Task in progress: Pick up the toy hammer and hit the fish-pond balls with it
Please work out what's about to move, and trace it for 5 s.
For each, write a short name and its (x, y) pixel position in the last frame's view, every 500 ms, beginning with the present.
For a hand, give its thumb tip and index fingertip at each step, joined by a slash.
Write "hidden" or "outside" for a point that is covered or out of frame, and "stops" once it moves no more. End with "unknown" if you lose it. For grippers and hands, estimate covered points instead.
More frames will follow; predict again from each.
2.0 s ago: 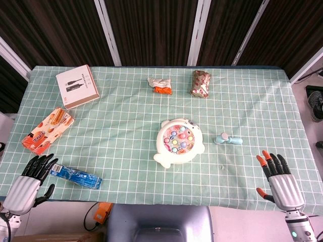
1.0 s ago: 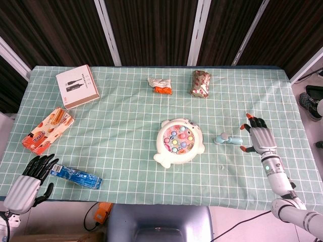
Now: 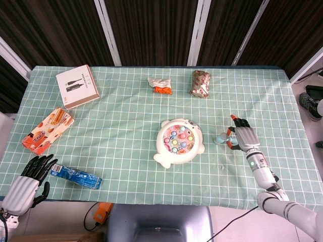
light blue toy hammer: (228, 140) (228, 140) (228, 139) (228, 138) (228, 137) (228, 137) (228, 136) (229, 129) (200, 134) (192, 137) (191, 136)
right robot hand: (228, 142)/(228, 134) (227, 142)/(228, 135) (227, 142)/(228, 135) (227, 141)/(228, 134) (227, 140)/(229, 135) (227, 140)/(229, 134) (228, 139)/(230, 134) (228, 133)/(232, 127) (202, 138)/(202, 132) (194, 142)/(191, 133) (191, 141)/(188, 133)

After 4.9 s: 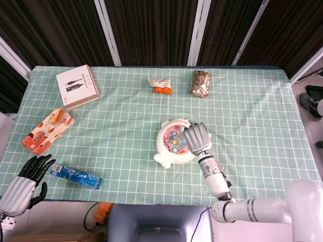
light blue toy hammer: (191, 137) (192, 136) (191, 130) (191, 129) (193, 130) (194, 127) (193, 124) (193, 126) (196, 124) (207, 124) (229, 137)
right robot hand: (191, 141)/(188, 133) (191, 141)/(188, 133) (190, 135)/(187, 127) (190, 135)/(187, 126) (191, 135)/(188, 127) (192, 132)/(189, 124) (191, 129)/(188, 121) (190, 130)/(187, 122) (193, 129)/(191, 120) (206, 129)/(204, 120) (229, 141)/(229, 133)

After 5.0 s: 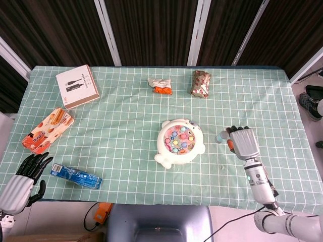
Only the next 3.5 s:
light blue toy hammer: (229, 137) (229, 141) (230, 142) stops
right robot hand: (229, 141)/(229, 133) (229, 145)/(229, 137) (228, 146)/(229, 139) (229, 146)/(229, 138) (231, 146)/(231, 137) (232, 146)/(231, 136) (235, 147)/(233, 134) (239, 162)/(237, 133)

